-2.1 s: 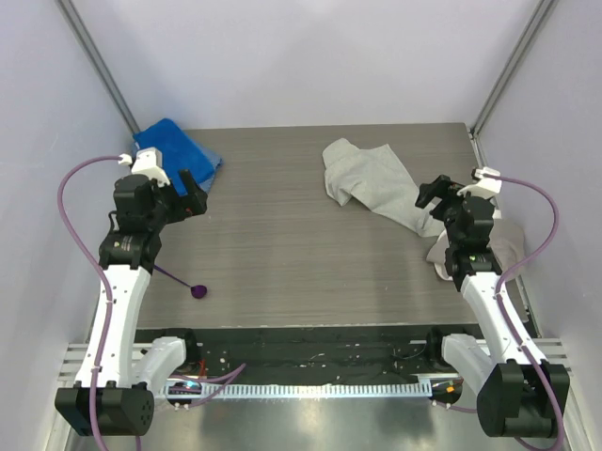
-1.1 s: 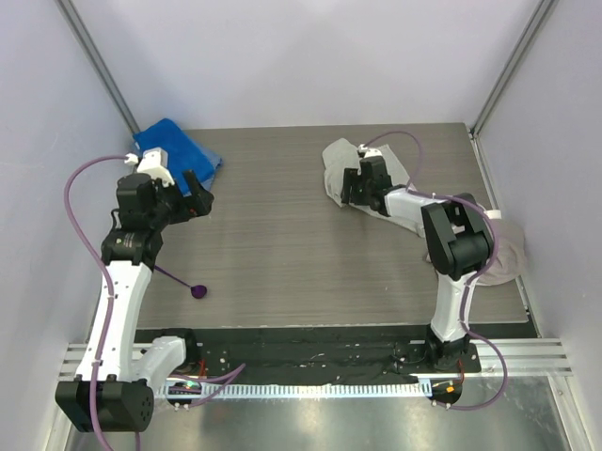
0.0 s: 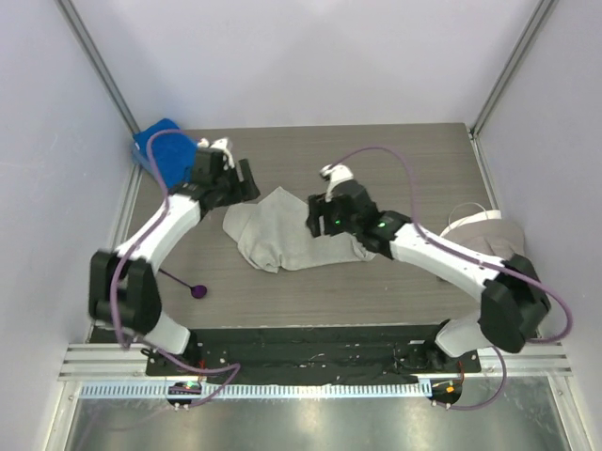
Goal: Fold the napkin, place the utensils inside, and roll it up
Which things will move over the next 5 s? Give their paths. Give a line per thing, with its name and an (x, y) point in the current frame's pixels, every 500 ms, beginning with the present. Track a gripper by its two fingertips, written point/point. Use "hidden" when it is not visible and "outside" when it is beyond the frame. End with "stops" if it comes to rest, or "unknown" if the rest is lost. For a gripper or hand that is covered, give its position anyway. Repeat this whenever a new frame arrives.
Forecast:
grey cloth napkin: (295, 234) (295, 234) (296, 234) (296, 235) (297, 235) (298, 235) (297, 228) (310, 188) (320, 175) (321, 185) (320, 193)
robot's left gripper: (237, 197)/(260, 191) (262, 171)/(282, 172) (269, 188)/(287, 191) (281, 191)/(286, 193) (285, 194)/(285, 194) (284, 195)/(285, 195) (284, 192)/(284, 192) (263, 134)/(264, 134) (198, 102)/(198, 103) (202, 104)/(202, 104) (152, 125)/(153, 125)
robot's right gripper: (309, 222)/(329, 216) (359, 236)/(380, 237) (363, 238)/(384, 240) (373, 235)/(394, 240) (385, 238)/(401, 243) (385, 230)/(396, 233) (384, 232)/(384, 232) (401, 171)/(401, 171) (474, 118)/(474, 118) (460, 120)/(460, 120) (490, 137)/(490, 137)

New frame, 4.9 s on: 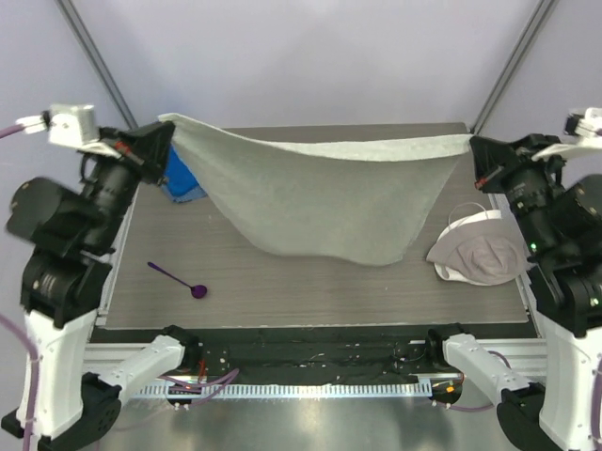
grey cloth napkin: (322, 193) (315, 194) (312, 214) (327, 217) (331, 218) (331, 218) (331, 218) (331, 218) (331, 218) (324, 226) (319, 231)
robot's left gripper: (172, 120)/(173, 120) (143, 134)/(143, 134) (203, 98)/(204, 98) (227, 128)/(253, 127) (194, 112)/(225, 103) (148, 189)/(182, 176) (142, 194)/(177, 180) stops
robot's right gripper: (475, 135)/(475, 135) (507, 142)/(507, 142) (425, 120)/(425, 120) (385, 124)/(407, 127) (364, 147)/(386, 148) (268, 246)/(283, 235) (248, 284)/(258, 273) (245, 290)/(253, 281) (245, 292)/(252, 284) (244, 291)/(244, 291) (235, 302)/(235, 302)

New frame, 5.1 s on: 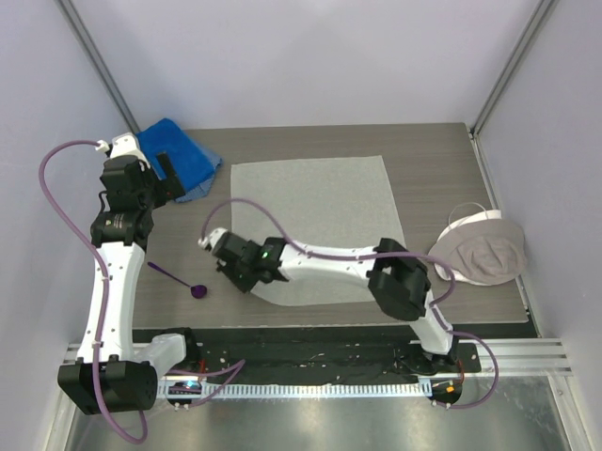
grey cloth napkin: (320, 230) (332, 219) (338, 213) (340, 211) (342, 208) stops
robot's left gripper: (141, 193)/(176, 180) (140, 194)/(175, 180) (140, 195)/(175, 181) (140, 196)/(175, 182) (140, 196)/(175, 182) (139, 196)/(174, 182) (139, 196)/(174, 182) (146, 214)/(179, 198) (140, 273)/(163, 249) (162, 279)/(174, 265) (170, 278)/(175, 272)
robot's right gripper: (240, 282)/(240, 282) (306, 206)/(306, 206) (339, 180)/(339, 180) (359, 165)/(359, 165) (366, 158)/(366, 158) (375, 154)/(375, 154) (374, 157)/(374, 157) (366, 159)/(384, 154) (357, 154)/(378, 152) (352, 180)/(371, 179) (350, 177)/(369, 176)

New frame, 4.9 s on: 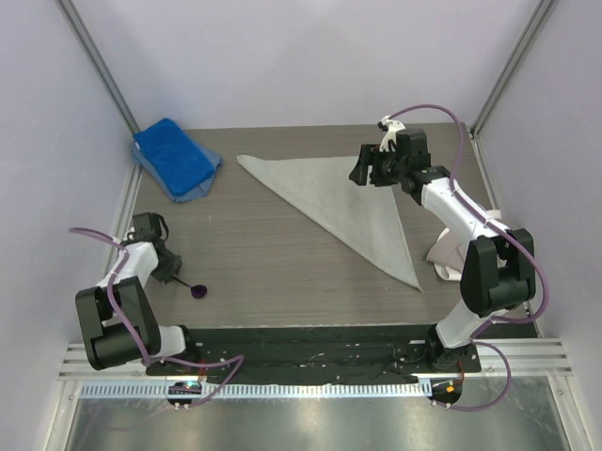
purple spoon: (180, 281) (181, 279) (208, 264) (257, 246) (279, 241) (282, 241) (282, 241) (281, 241) (281, 241) (287, 235) (301, 222)
robot's left gripper: (170, 278)/(175, 272) (174, 274)/(174, 273) (204, 259)/(204, 259) (257, 239)/(257, 239) (266, 236)/(284, 221) (196, 196)/(221, 177) (187, 194)/(219, 185) (180, 193)/(213, 184) stops
robot's right gripper: (350, 177)/(369, 175) (351, 177)/(370, 176) (337, 184)/(355, 181) (312, 202)/(330, 195) (315, 202)/(334, 196) (299, 222)/(314, 213) (282, 235)/(291, 227) (279, 243)/(287, 234) (279, 241)/(279, 241) (282, 238)/(282, 238) (317, 196)/(317, 196)

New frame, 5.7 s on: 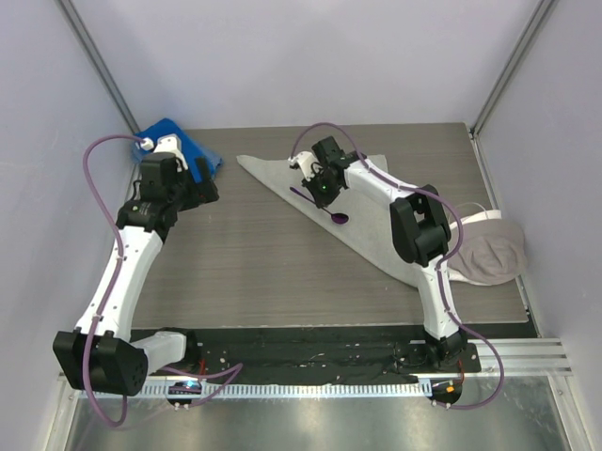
grey cloth napkin: (344, 204) (344, 204) (344, 204) (344, 204) (344, 204) (344, 204) (344, 204) (341, 205) (329, 214) (316, 228) (314, 230)
robot's left gripper: (183, 196)/(215, 187) (185, 197)/(217, 188) (186, 197)/(218, 188) (189, 198)/(220, 189) (192, 200)/(223, 191) (193, 200)/(224, 191) (194, 200)/(225, 191) (196, 201)/(226, 191) (209, 249)/(229, 231) (186, 260)/(199, 241) (182, 262)/(191, 245)
robot's right gripper: (319, 205)/(319, 205) (321, 207)/(321, 207) (321, 211)/(325, 207) (314, 208)/(324, 198) (291, 205)/(299, 196) (289, 205)/(296, 197) (288, 202)/(290, 199) (287, 202)/(287, 202) (277, 232)/(277, 232) (265, 258)/(265, 258) (264, 260)/(264, 260)

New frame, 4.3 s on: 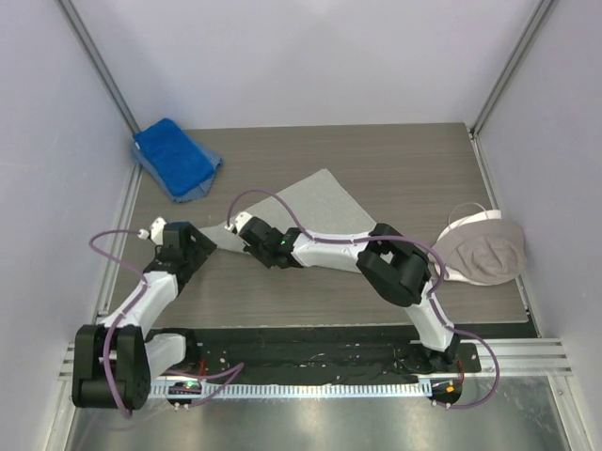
grey cloth napkin: (317, 227) (314, 230) (314, 230) (314, 231) (313, 232) (313, 233) (318, 233) (324, 233) (329, 234) stops
robot's left gripper: (195, 262)/(211, 243) (180, 265)/(189, 248) (183, 259)/(192, 242) (186, 252)/(191, 241) (188, 250)/(189, 247) (184, 246)/(184, 246) (229, 230)/(229, 230) (299, 240)/(299, 240) (316, 254)/(316, 254) (322, 259)/(323, 259) (322, 261)/(326, 264)
robot's right gripper: (267, 254)/(267, 254) (264, 260)/(264, 260) (264, 260)/(264, 260) (263, 261)/(263, 261) (261, 262)/(261, 262) (251, 278)/(262, 263) (300, 232)/(317, 224) (329, 233)/(348, 228) stops

